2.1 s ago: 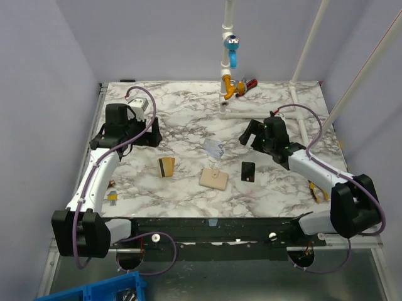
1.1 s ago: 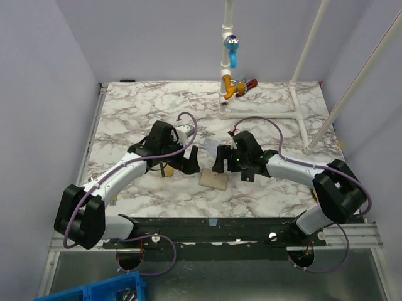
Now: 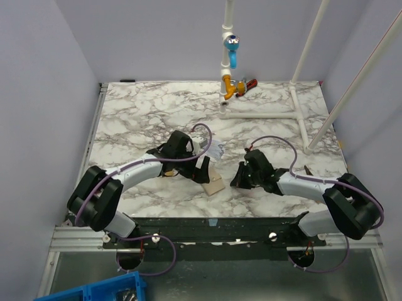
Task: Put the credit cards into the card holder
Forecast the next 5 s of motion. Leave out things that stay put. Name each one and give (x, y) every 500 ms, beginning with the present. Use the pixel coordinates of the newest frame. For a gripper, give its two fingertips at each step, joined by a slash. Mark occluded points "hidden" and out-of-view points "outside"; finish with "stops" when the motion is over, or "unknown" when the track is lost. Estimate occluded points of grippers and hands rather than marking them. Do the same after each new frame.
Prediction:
tan card holder: (212, 181) (212, 181) (213, 181) (213, 181) (213, 180) (214, 179) (215, 178) (212, 172) (206, 163) (203, 159) (203, 158)
robot's left gripper: (195, 173)/(210, 181) (195, 180)/(208, 183) (201, 177)/(211, 178) (201, 176)/(211, 177) (204, 178)/(212, 178) (210, 172)/(214, 172) (213, 169)/(216, 170) (213, 173)/(214, 173) (205, 157)/(205, 157) (202, 154)/(203, 154) (201, 156)/(202, 155)
robot's right gripper: (231, 184)/(231, 184) (222, 168)/(229, 169) (218, 175)/(221, 176) (221, 178)/(221, 178) (222, 179)/(222, 179) (222, 179)/(222, 179) (223, 179)/(223, 179) (221, 177)/(226, 178) (211, 160)/(223, 158) (204, 159)/(214, 155) (202, 163)/(209, 158)

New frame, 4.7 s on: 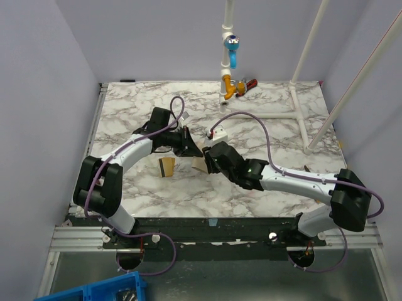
robot's left gripper: (202, 155)/(202, 154) (201, 156)/(201, 156) (200, 152)/(201, 152) (201, 149)/(201, 149) (200, 154)/(200, 153) (200, 154)/(200, 153) (199, 153)/(200, 153) (198, 149)/(199, 149) (198, 147)/(199, 146) (199, 153)/(200, 153) (199, 158)/(200, 157)
robot's right gripper: (206, 160)/(214, 156) (201, 163)/(207, 159) (203, 158)/(203, 158) (209, 152)/(209, 152) (218, 151)/(220, 151) (202, 159)/(217, 153) (200, 159)/(209, 155) (202, 152)/(202, 152) (203, 149)/(203, 149) (215, 138)/(215, 138) (220, 145)/(220, 145)

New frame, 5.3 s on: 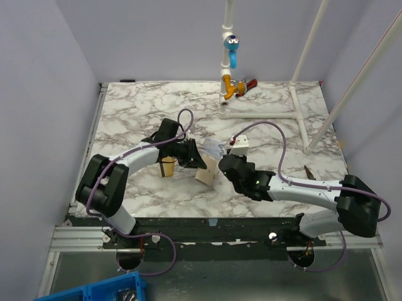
robot's left gripper: (204, 166)/(206, 166) (199, 171)/(210, 170) (182, 137)/(196, 146) (156, 149)/(165, 165) (149, 148)/(156, 164) (155, 152)/(158, 167) (160, 150)/(163, 167) (166, 142)/(170, 159) (149, 133)/(163, 141) (142, 141)/(159, 143) (130, 139)/(147, 139)
robot's right gripper: (228, 158)/(228, 158) (232, 158)/(232, 158) (212, 151)/(219, 150) (184, 154)/(189, 153) (176, 154)/(183, 153) (187, 159)/(194, 159) (194, 157)/(202, 158) (192, 155)/(200, 156) (170, 153)/(184, 150) (164, 164)/(180, 156) (161, 165)/(177, 157)

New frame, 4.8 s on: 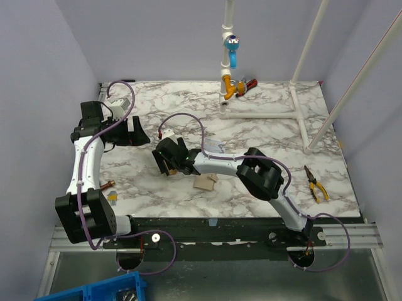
gold card with black stripe: (168, 166) hidden (182, 167) (183, 167) (183, 167) (183, 167) (183, 167) (182, 168) (181, 169) (183, 169) (186, 169)
robot's left gripper: (133, 139)/(150, 139) (129, 139)/(145, 138) (129, 139)/(146, 139) (138, 140)/(155, 145) (157, 153)/(168, 167) (171, 158)/(174, 172) (179, 154)/(181, 167) (169, 143)/(177, 156) (159, 138)/(172, 149) (155, 139)/(168, 148) (152, 135)/(166, 141)
robot's right gripper: (162, 165)/(178, 156) (161, 167)/(177, 158) (171, 168)/(187, 161) (179, 161)/(190, 158) (191, 156)/(197, 155) (191, 158)/(197, 158) (188, 159)/(193, 160) (184, 157)/(197, 157) (169, 167)/(185, 161) (172, 171)/(188, 164) (186, 176)/(198, 172)

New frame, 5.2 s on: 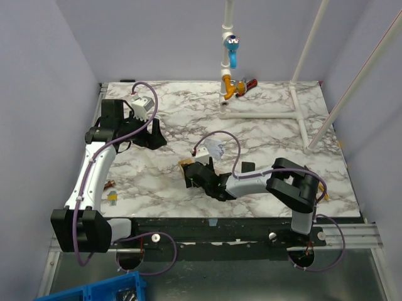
robot's left gripper: (152, 136)/(166, 141) (157, 135)/(171, 138) (172, 147)/(187, 148) (165, 143)/(181, 140) (175, 153)/(192, 152) (178, 154)/(189, 154) (185, 162)/(189, 162) (185, 164)/(190, 165) (186, 162)/(193, 164) (186, 161)/(196, 163) (187, 162)/(196, 163)
robot's right gripper: (188, 178)/(202, 173) (197, 182)/(212, 177) (186, 178)/(202, 170) (182, 173)/(194, 167) (193, 174)/(201, 171) (200, 171)/(210, 169) (211, 171)/(215, 172) (205, 175)/(205, 175) (203, 178)/(203, 178) stops

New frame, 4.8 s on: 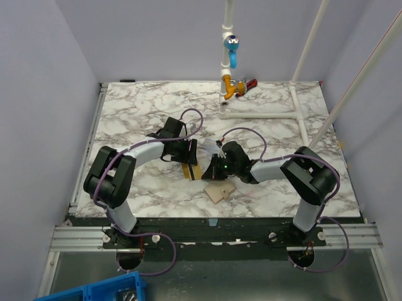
robot's right gripper: (203, 178)/(203, 178) (201, 177)/(201, 177) (200, 176)/(200, 176) (204, 177)/(204, 177) (203, 179)/(203, 179) (201, 181)/(201, 181) (200, 181)/(200, 181) (200, 180)/(200, 180) (207, 167)/(207, 167) stops

